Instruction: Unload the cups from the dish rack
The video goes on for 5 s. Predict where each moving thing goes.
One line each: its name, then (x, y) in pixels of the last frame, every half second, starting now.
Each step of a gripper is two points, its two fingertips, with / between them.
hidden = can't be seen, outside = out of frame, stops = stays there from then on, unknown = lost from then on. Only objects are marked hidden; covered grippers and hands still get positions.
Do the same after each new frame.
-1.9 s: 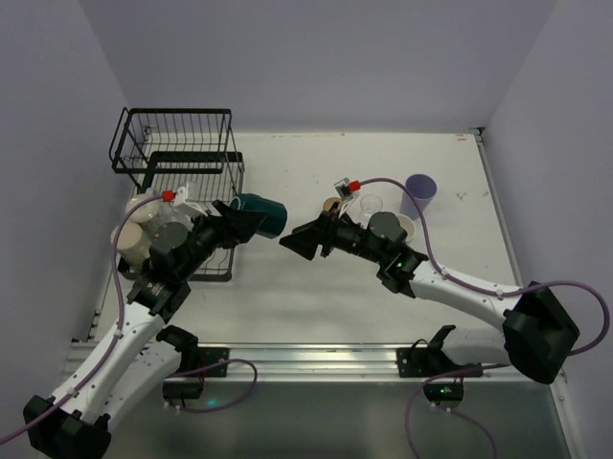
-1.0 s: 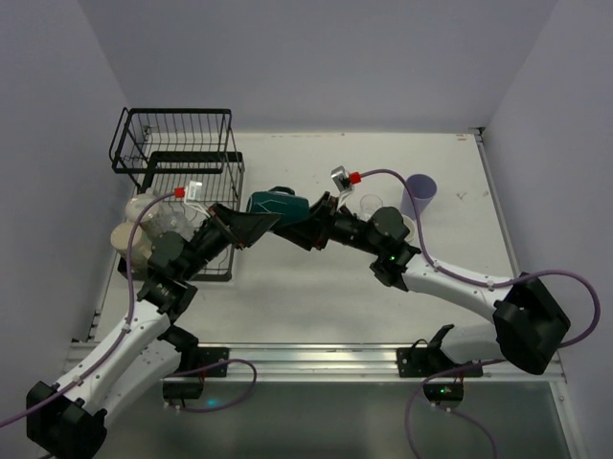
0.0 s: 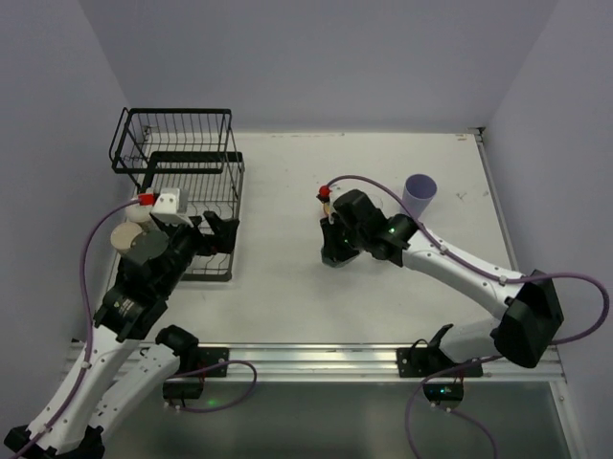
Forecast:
clear glass tumbler: hidden hidden hidden hidden hidden hidden hidden hidden (179, 228) (200, 234) (241, 209)
robot's left gripper: (204, 217)/(239, 219) (194, 222)/(230, 222) (181, 228)/(218, 224) (163, 238)/(199, 224) (164, 260)/(196, 241) (166, 260)/(195, 239) (168, 264)/(195, 244) (169, 263)/(190, 247) (175, 258)/(196, 242) (188, 241)/(209, 229) (227, 212)/(241, 207)
robot's right gripper: (325, 252)/(328, 251) (333, 250)/(335, 248) (333, 250)/(343, 245) (325, 239)/(355, 227) (323, 235)/(353, 223) (324, 233)/(353, 220) (324, 232)/(353, 220) (323, 234)/(352, 222) (321, 236)/(349, 223) (303, 239)/(323, 226) (273, 239)/(287, 226)

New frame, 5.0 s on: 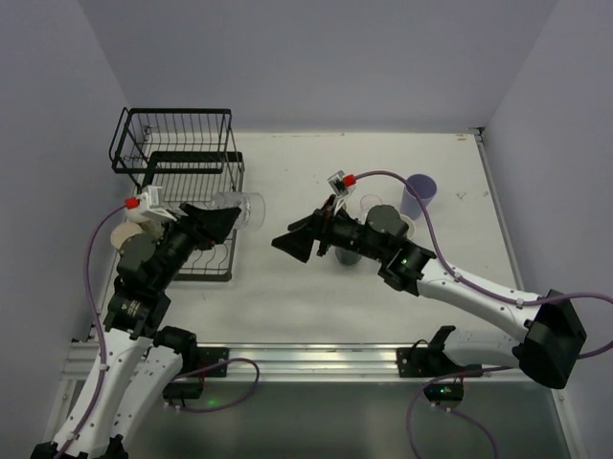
clear glass tumbler: (239, 209) (262, 204) (268, 204) (272, 204) (293, 215) (296, 219) stops
robot's left gripper: (224, 213)/(239, 208) (249, 208)/(255, 207) (248, 208)/(257, 208) (190, 208)/(222, 204) (185, 230)/(220, 225) (187, 230)/(221, 226) (184, 233)/(218, 226) (178, 234)/(210, 219) (171, 239)/(200, 221) (160, 234)/(187, 216) (171, 233)/(191, 220)
robot's right gripper: (274, 240)/(288, 227) (264, 215)/(277, 203) (261, 214)/(261, 214) (262, 213)/(263, 212) (283, 227)/(284, 226) (290, 230)/(293, 227) (283, 229)/(301, 212) (300, 234)/(325, 216) (300, 249)/(323, 229) stops

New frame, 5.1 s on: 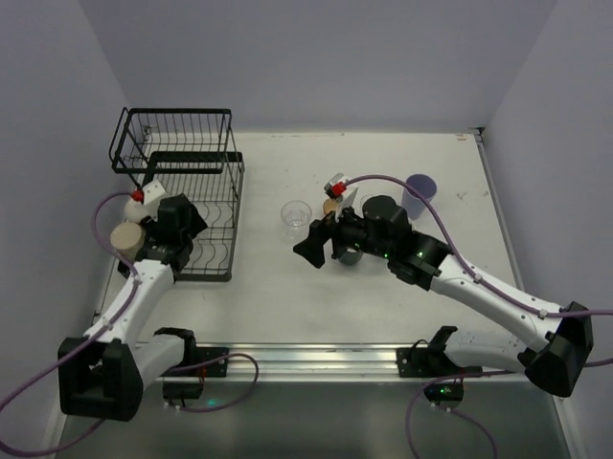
clear glass tumbler: hidden (235, 218) (256, 221) (261, 219) (275, 207) (306, 191) (309, 193) (303, 199) (298, 207) stops
robot's left gripper: (173, 231)/(194, 217) (211, 212)/(226, 204) (249, 217)/(254, 217) (254, 221)/(257, 220) (233, 199)/(254, 202) (199, 218)/(231, 220) (195, 220)/(229, 221) (196, 220)/(229, 221) (193, 220)/(227, 220) (172, 229)/(207, 220) (142, 244)/(177, 225)
robot's right gripper: (295, 247)/(316, 227) (276, 233)/(293, 224) (268, 226)/(280, 220) (263, 228)/(264, 227) (271, 207)/(271, 207) (298, 198)/(299, 198) (295, 200)/(295, 200) (288, 205)/(288, 205) (287, 213)/(288, 213) (275, 213)/(291, 202) (274, 211)/(298, 192)

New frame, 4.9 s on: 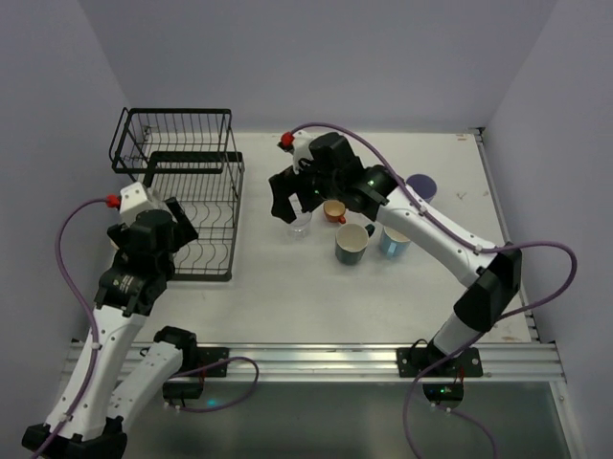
tall beige patterned mug: (134, 246) (134, 246) (134, 246) (134, 246) (134, 246) (157, 241) (190, 233) (240, 212) (266, 217) (278, 222) (301, 242)
robot's left gripper: (147, 239)/(183, 221) (110, 261)/(140, 235) (119, 249)/(150, 227) (117, 249)/(147, 228) (117, 245)/(142, 227) (132, 238)/(159, 221) (159, 227)/(185, 214) (208, 196)/(227, 193) (245, 197)/(257, 201) (254, 213)/(261, 217) (215, 206)/(244, 211)
robot's right gripper: (274, 211)/(298, 193) (277, 215)/(299, 194) (275, 219)/(294, 197) (274, 221)/(293, 198) (274, 221)/(293, 198) (267, 221)/(286, 201) (265, 213)/(281, 200) (273, 223)/(288, 217) (277, 227)/(286, 224) (282, 225)/(282, 224) (298, 244)/(300, 243)

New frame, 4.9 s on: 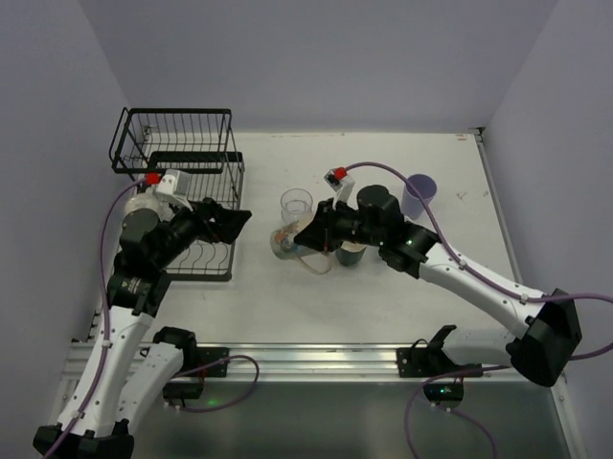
tall beige patterned mug: (301, 240) (302, 258) stops
white floral mug with orange interior: (147, 213) (147, 213) (147, 213) (147, 213) hidden (147, 213) (147, 213) (147, 213) (151, 215) (178, 224) (189, 231)
robot's left gripper: (223, 206)/(249, 212) (181, 215)/(216, 211) (163, 221)/(200, 212) (159, 224)/(195, 212) (149, 227)/(183, 211) (136, 232)/(167, 215) (133, 222)/(166, 210) (130, 212)/(163, 201) (134, 209)/(163, 199) (156, 224)/(184, 212) (166, 236)/(193, 222)
robot's right gripper: (295, 238)/(297, 237) (285, 261)/(288, 259) (286, 268)/(289, 266) (270, 265)/(294, 246) (287, 267)/(312, 243) (292, 272)/(314, 246) (289, 278)/(310, 250) (286, 283)/(305, 256) (286, 285)/(304, 257) stops

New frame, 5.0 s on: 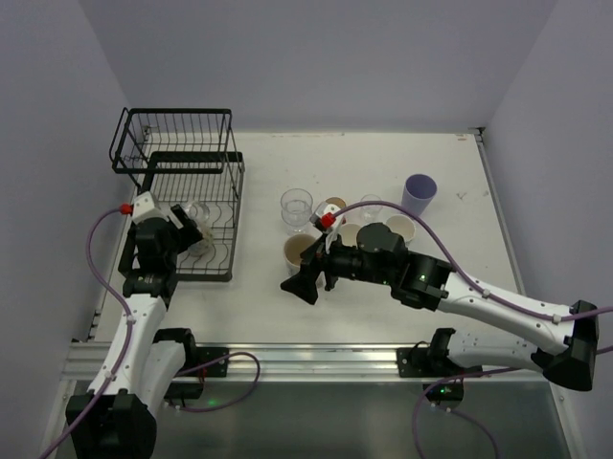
white floral mug with orange interior: (190, 231) (196, 236) (198, 217) (220, 210) (236, 202) (254, 198) (309, 232) (367, 274) (366, 291) (363, 295) (363, 295)
robot's left gripper: (166, 236)/(193, 222) (169, 239)/(195, 225) (167, 222)/(193, 209) (192, 215)/(215, 205) (204, 205)/(222, 198) (227, 205)/(236, 200) (238, 206)/(254, 217) (214, 210)/(243, 224) (209, 223)/(240, 233) stops
robot's right gripper: (281, 284)/(299, 256) (262, 276)/(281, 253) (235, 251)/(255, 237) (232, 234)/(250, 227) (229, 229)/(241, 222) (249, 221)/(250, 219) (301, 239)/(304, 237) (358, 277)/(360, 276) (351, 295)/(354, 294) (342, 297)/(347, 295) (326, 286)/(357, 274)

